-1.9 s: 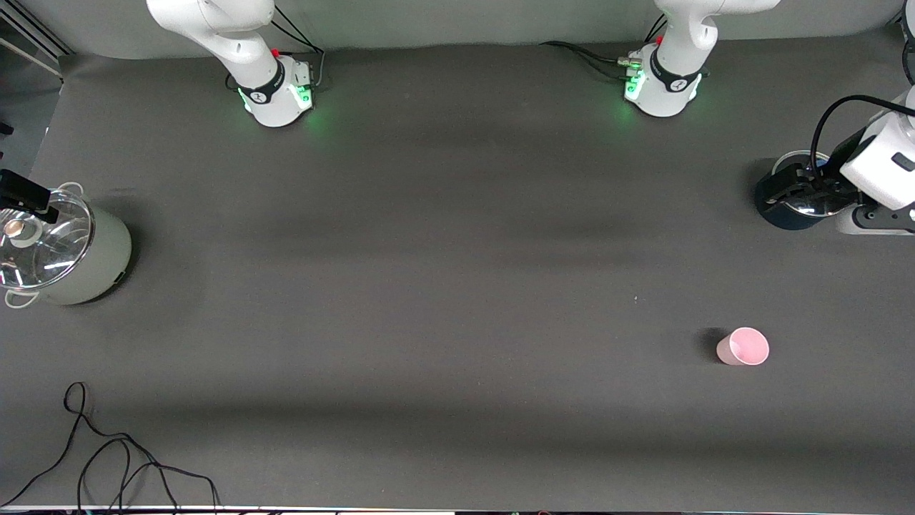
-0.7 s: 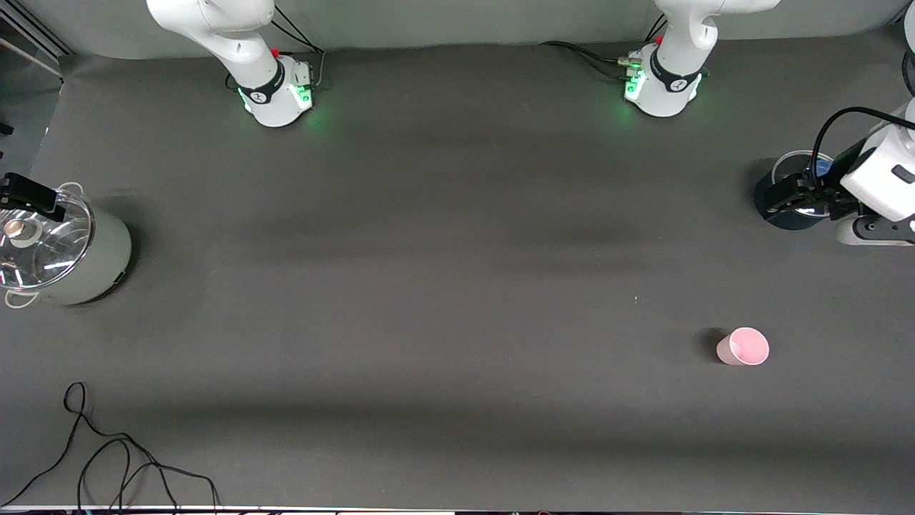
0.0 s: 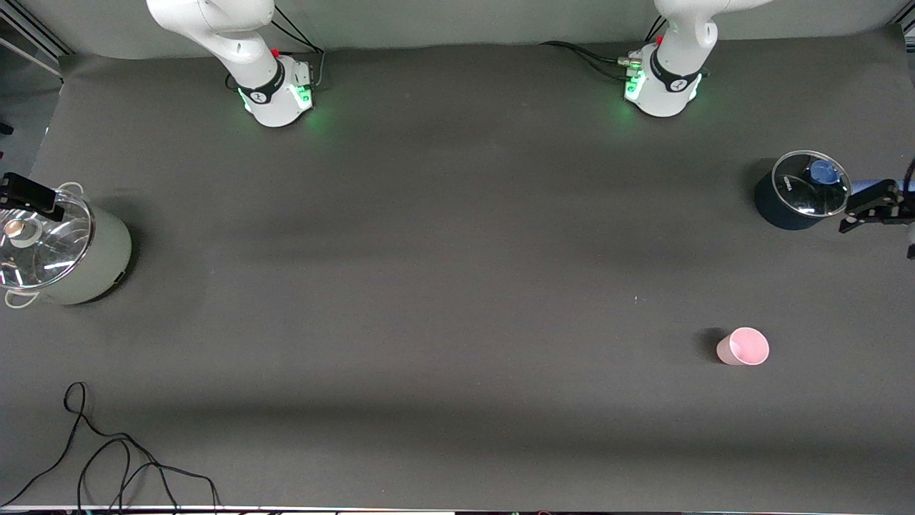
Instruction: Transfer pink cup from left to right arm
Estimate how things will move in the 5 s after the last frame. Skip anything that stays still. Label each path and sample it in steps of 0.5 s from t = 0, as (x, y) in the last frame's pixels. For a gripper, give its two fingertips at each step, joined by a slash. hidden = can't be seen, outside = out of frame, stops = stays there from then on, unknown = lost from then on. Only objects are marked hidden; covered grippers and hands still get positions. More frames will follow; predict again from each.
robot's left gripper: (842, 228)/(905, 252) (867, 251)/(905, 294) (827, 279)/(848, 322) (785, 290)/(808, 327) (754, 293)/(777, 327) (736, 303)/(761, 336) (743, 309)/(770, 341) (736, 316)/(763, 349) (735, 319)/(762, 352) (740, 328)/(770, 361) (737, 332)/(766, 364)

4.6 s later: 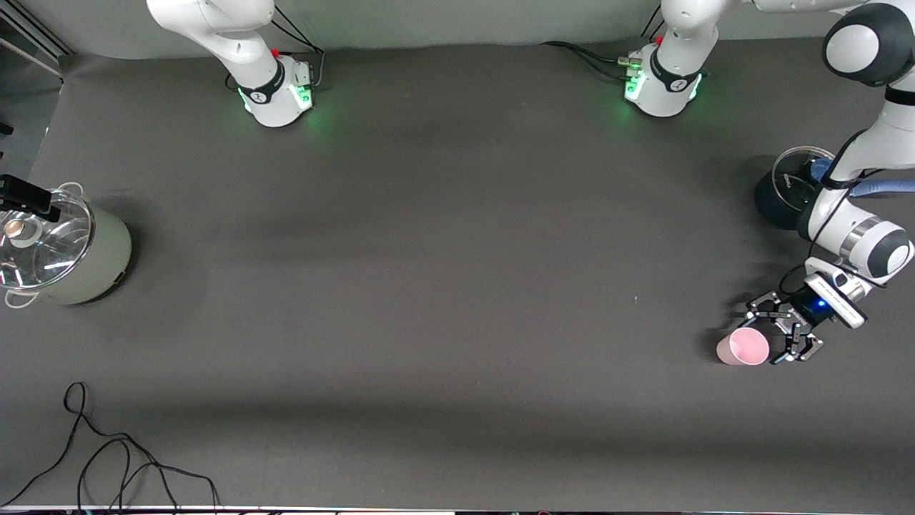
pink cup: (743, 346) (743, 346) (743, 346) (743, 346) (742, 348) (754, 364) (728, 359) (686, 341) (567, 287) (492, 252) (466, 251)
robot's left gripper: (742, 330)/(772, 363) (735, 333)/(765, 365) (726, 336)/(756, 369) (721, 339)/(748, 370) (717, 345)/(736, 368) (730, 360)/(750, 385) (715, 367)/(737, 393) (656, 331)/(677, 360) (541, 279)/(559, 310) (477, 244)/(493, 275) (450, 243)/(468, 273)
robot's right gripper: outside/(55, 216) outside/(57, 215) outside/(60, 215) outside/(57, 213) outside/(59, 210) (1, 209)/(61, 208) (19, 213)/(75, 210) (18, 213)/(74, 210) (17, 212)/(73, 209) (18, 208)/(73, 205) (94, 175)/(143, 171)

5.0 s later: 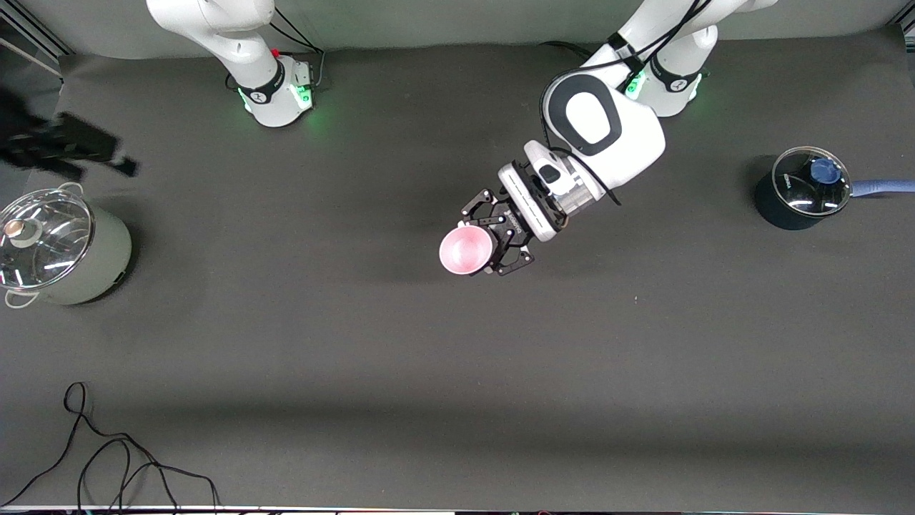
pink cup: (466, 250) (472, 259) (474, 260) (476, 260) (476, 260) (476, 259) (473, 259) (467, 259) (446, 261) (366, 269) (285, 277)
robot's left gripper: (450, 243)/(468, 273) (454, 251)/(475, 281) (453, 251)/(474, 280) (459, 255)/(481, 283) (459, 254)/(481, 282) (459, 253)/(481, 281) (457, 253)/(480, 280) (454, 255)/(476, 283) (447, 251)/(470, 279) (449, 247)/(481, 285) (462, 258)/(497, 296)
robot's right gripper: (86, 177)/(135, 172) (260, 216)/(304, 224) (358, 246)/(410, 249) (385, 264)/(440, 260) (397, 262)/(452, 258) (397, 271)/(450, 269) (406, 269)/(458, 272) (421, 266)/(458, 268) (441, 267)/(446, 267) (411, 269)/(416, 269) (294, 263)/(300, 262)

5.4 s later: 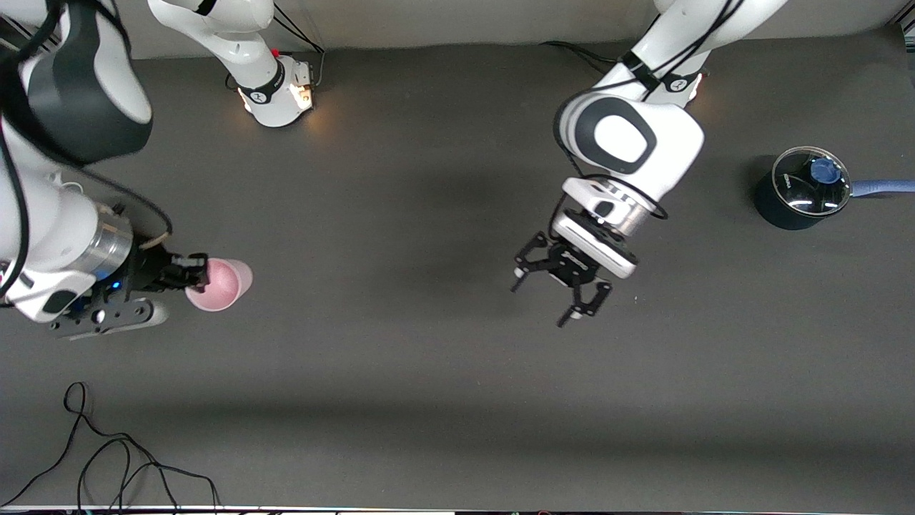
pink cup: (219, 283) (230, 314) (244, 331) (257, 330) stops
robot's left gripper: (512, 292)/(555, 324) (575, 305)/(619, 334) (611, 311)/(654, 342) (627, 312)/(667, 348) (643, 302)/(675, 344) (688, 283)/(710, 328) (738, 265)/(764, 306) (774, 236)/(810, 261) (781, 210)/(836, 223) (782, 203)/(844, 212) (771, 201)/(835, 209)
robot's right gripper: (200, 287)/(205, 287) (205, 329)/(209, 328) (229, 337)/(232, 336) (241, 335)/(245, 334) (213, 329)/(241, 325) (141, 289)/(189, 284) (64, 232)/(121, 230) (10, 198)/(66, 201) outside/(41, 190) outside/(38, 181) (51, 198)/(103, 198)

